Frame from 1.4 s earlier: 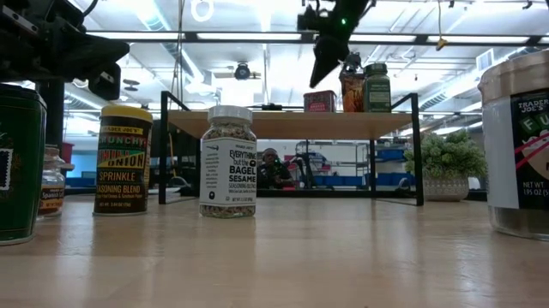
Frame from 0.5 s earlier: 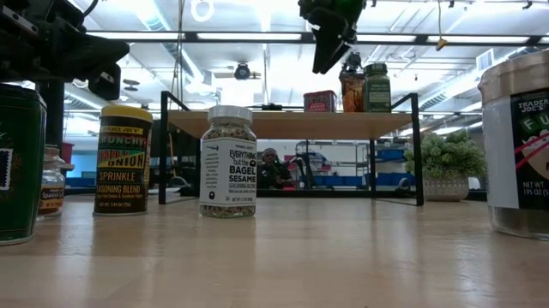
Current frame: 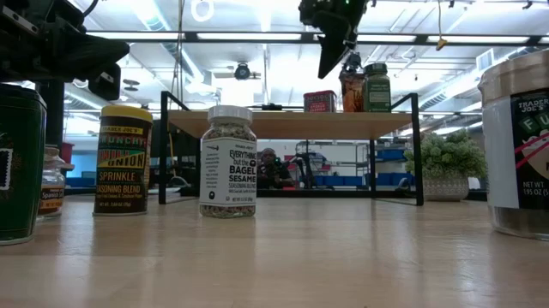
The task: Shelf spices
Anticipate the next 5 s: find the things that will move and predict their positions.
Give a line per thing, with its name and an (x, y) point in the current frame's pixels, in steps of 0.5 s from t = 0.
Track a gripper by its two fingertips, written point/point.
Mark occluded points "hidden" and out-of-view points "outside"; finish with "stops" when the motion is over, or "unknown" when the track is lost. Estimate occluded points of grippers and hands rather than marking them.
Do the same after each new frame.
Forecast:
robot's left gripper: (126, 48)/(126, 48) (126, 48)/(126, 48) (126, 48)/(126, 48) (126, 48)/(126, 48) (126, 48)/(126, 48) (126, 48)/(126, 48) (126, 48)/(126, 48) (126, 48)/(126, 48) (126, 48)/(126, 48) (126, 48)/(126, 48) (126, 37)/(126, 37)
robot's right gripper: (321, 79)/(321, 79) (327, 90)/(327, 90) (329, 91)/(329, 91) (327, 90)/(327, 90) (334, 92)/(334, 92) (330, 88)/(330, 88) (333, 93)/(333, 93) (332, 90)/(332, 90) (313, 62)/(313, 62) (328, 31)/(328, 31) (399, 18)/(399, 18)

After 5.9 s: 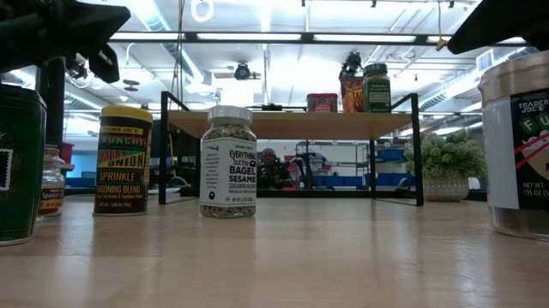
robot's left gripper: (129, 14)/(128, 12) (136, 24)/(121, 2) (137, 48)/(120, 24) (135, 64)/(118, 42) (130, 93)/(114, 78) (141, 116)/(128, 108) (148, 108)/(133, 96) (185, 59)/(172, 39) (187, 61)/(175, 41) (184, 72)/(167, 38) (154, 118)/(140, 100)

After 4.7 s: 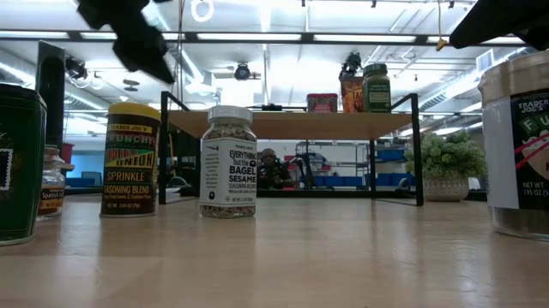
yellow-lidded chili onion seasoning can: (131, 160) (131, 160) (131, 160) (139, 145) (184, 85) (241, 82) (273, 90) (277, 98) stops
robot's left gripper: (172, 84)/(154, 54) (147, 136)/(131, 122) (145, 143)/(133, 135) (146, 134)/(135, 124) (197, 65)/(191, 51) (248, 56)/(248, 45) (274, 83)/(276, 77) (275, 96)/(278, 90) (275, 96)/(279, 89) (275, 96)/(279, 88) (266, 90)/(271, 82)
robot's right gripper: (454, 45)/(454, 45) (454, 45)/(454, 45) (454, 45)/(454, 45) (454, 45)/(454, 45) (454, 45)/(453, 45) (452, 39)/(452, 40) (446, 28)/(445, 29) (446, 26)/(446, 26) (447, 27)/(447, 27) stops

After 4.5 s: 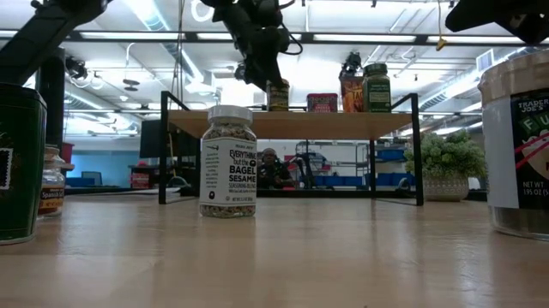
robot's left gripper: (275, 96)/(279, 88) (266, 90)/(271, 82) (267, 60)/(269, 47) (217, 44)/(220, 27) (160, 45)/(154, 20) (121, 35)/outside (102, 41)/outside (101, 23)/outside (54, 61)/outside (32, 131)/outside (10, 153)/outside
robot's right gripper: (450, 28)/(450, 28) (450, 28)/(450, 28) (451, 29)/(451, 29) (451, 28)/(451, 29) (431, 33)/(431, 33) (426, 30)/(426, 30) (429, 22)/(429, 22) (428, 19)/(428, 20) (429, 20)/(429, 20) (438, 17)/(438, 17) (455, 7)/(455, 8)

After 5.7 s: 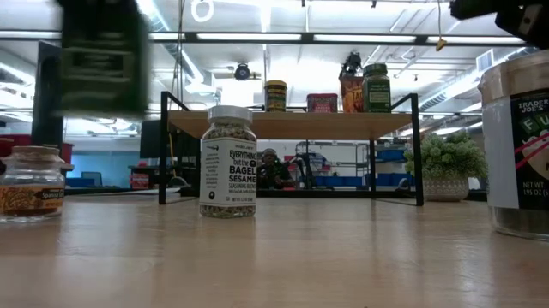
dark green spice tin: (102, 65) (245, 18) (295, 59) (320, 90) (326, 94) stops
robot's left gripper: (120, 53)/(104, 39) outside (289, 54)/(289, 49) (317, 87)/(320, 84) (325, 83)/(327, 80) (323, 85)/(326, 81) (323, 85)/(326, 80) (320, 64)/(323, 58) (332, 5)/outside outside outside
robot's right gripper: (456, 15)/(456, 16) (465, 40)/(465, 41) (463, 35)/(463, 35) (462, 34)/(462, 34) (462, 34)/(462, 34) (467, 31)/(467, 32) (468, 31)/(467, 31) (468, 31)/(467, 32) (461, 30)/(461, 30) (461, 24)/(461, 24) outside

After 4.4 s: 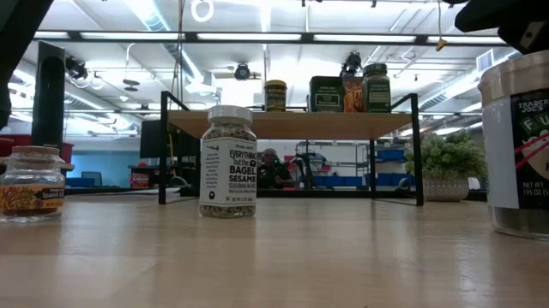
furikake seasoning jar: (536, 145) (536, 145) (536, 145) (536, 145) (536, 145) (536, 145) (534, 145) (531, 145) (521, 148) (522, 148) (467, 110)
robot's left gripper: outside outside (223, 14)/outside (193, 51)/(192, 40) (192, 53)/(191, 43) (192, 56)/(190, 45) (192, 56)/(190, 44) (191, 56)/(189, 44) (187, 62)/(185, 51) (168, 42)/(161, 30) (160, 57)/(149, 45)
robot's right gripper: (460, 26)/(460, 27) (464, 15)/(464, 15) outside outside outside outside/(511, 87) outside/(509, 121) outside/(491, 118) (532, 89)/(482, 119) (534, 87)/(489, 117) (467, 48)/(441, 85)

